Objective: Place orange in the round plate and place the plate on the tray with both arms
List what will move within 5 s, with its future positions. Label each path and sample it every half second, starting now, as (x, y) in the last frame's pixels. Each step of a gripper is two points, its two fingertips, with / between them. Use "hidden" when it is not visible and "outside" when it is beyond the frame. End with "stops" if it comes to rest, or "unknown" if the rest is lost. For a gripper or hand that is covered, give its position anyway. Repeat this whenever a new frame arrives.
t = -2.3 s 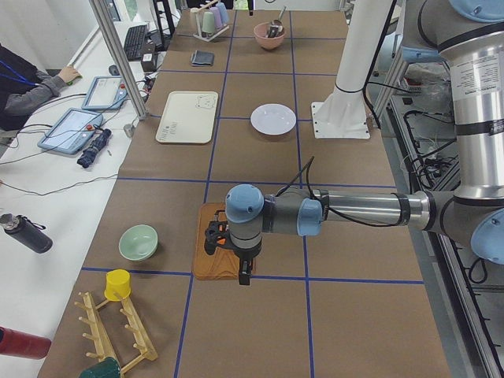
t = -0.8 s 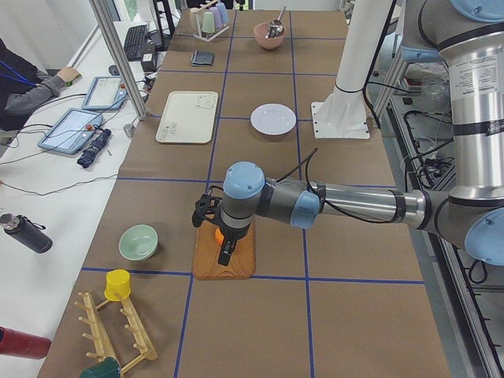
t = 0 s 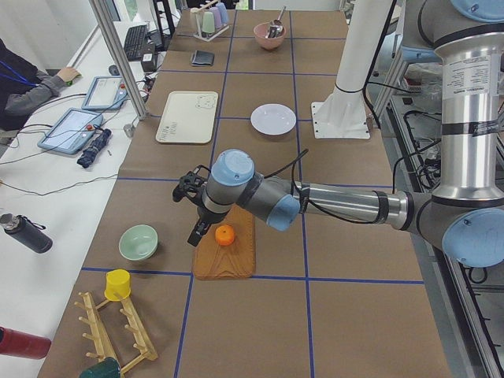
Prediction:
orange: (225, 235) (225, 235) (225, 235) (225, 235) (225, 235) (225, 217) (226, 194) (231, 168) (252, 132) (264, 116) (267, 117)
robot's left gripper: (195, 242)/(210, 219) (206, 234)/(215, 211) (210, 237)/(217, 215) (211, 240)/(218, 219) (216, 245)/(223, 224) (220, 243)/(226, 225) (220, 221)/(225, 206) (225, 177)/(227, 162) (249, 133)/(248, 121) (267, 119)/(264, 109) (270, 122)/(268, 113)
robot's right gripper: (233, 10)/(228, 4) (235, 24)/(233, 19) (241, 39)/(240, 33) (241, 41)/(241, 35) (241, 41)/(241, 35) (241, 41)/(241, 35) (241, 41)/(241, 35) (241, 44)/(242, 40) (242, 51)/(245, 49) (243, 55)/(247, 54) (244, 56)/(247, 54)

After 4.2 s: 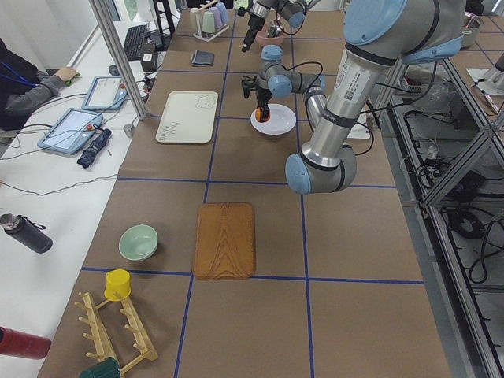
robot's left gripper: (261, 123)/(259, 112) (270, 119)/(267, 110) (270, 123)/(267, 113) (266, 117)/(264, 104) (243, 128)/(243, 114) (221, 160)/(224, 146) (205, 220)/(214, 199) (208, 291)/(220, 261) (216, 305)/(227, 274) (220, 307)/(230, 275) (221, 307)/(231, 275)
robot's right gripper: (243, 54)/(246, 52) (244, 55)/(247, 54) (244, 56)/(247, 55) (246, 58)/(250, 58) (254, 68)/(260, 70) (272, 80)/(278, 84) (284, 86)/(290, 90) (286, 97)/(293, 101) (279, 103)/(285, 106) (275, 108)/(280, 111) (275, 111)/(277, 112)

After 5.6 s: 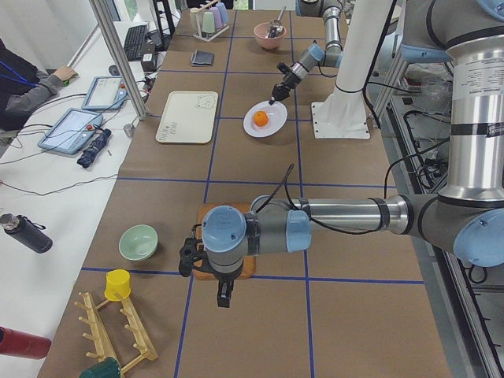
orange: (261, 118) (242, 114) (224, 110) (198, 107) (174, 106) (173, 112) stops
white round plate: (265, 119) (248, 113) (231, 107) (204, 103) (180, 104) (180, 110) stops
robot's left gripper: (226, 298)/(231, 266) (232, 287)/(235, 256) (231, 286)/(234, 254) (230, 285)/(233, 253) (229, 284)/(232, 252) (227, 283)/(231, 251) (227, 283)/(231, 251) (227, 281)/(231, 250) (223, 269)/(228, 241) (225, 270)/(231, 242) (228, 272)/(233, 243)
robot's right gripper: (269, 106)/(270, 106) (262, 100)/(263, 101) (246, 91)/(246, 92) (213, 92)/(213, 93) (190, 94)/(191, 95) (192, 100)/(193, 101) (199, 101)/(207, 105) (199, 96)/(208, 93) (203, 67)/(208, 60) (211, 37)/(212, 29) (228, 21)/(227, 13)

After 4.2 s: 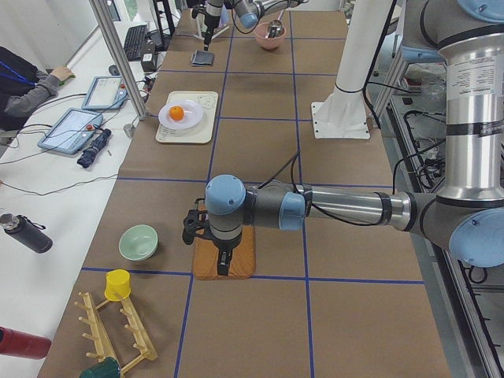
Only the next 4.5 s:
robot's left gripper: (225, 270)/(230, 241) (226, 271)/(231, 243) (232, 273)/(236, 244) (241, 278)/(243, 249) (245, 281)/(247, 252) stops
robot's right gripper: (206, 51)/(209, 44) (217, 28)/(216, 20) (237, 16)/(236, 9) (245, 10)/(243, 3) (248, 8)/(246, 1) stops

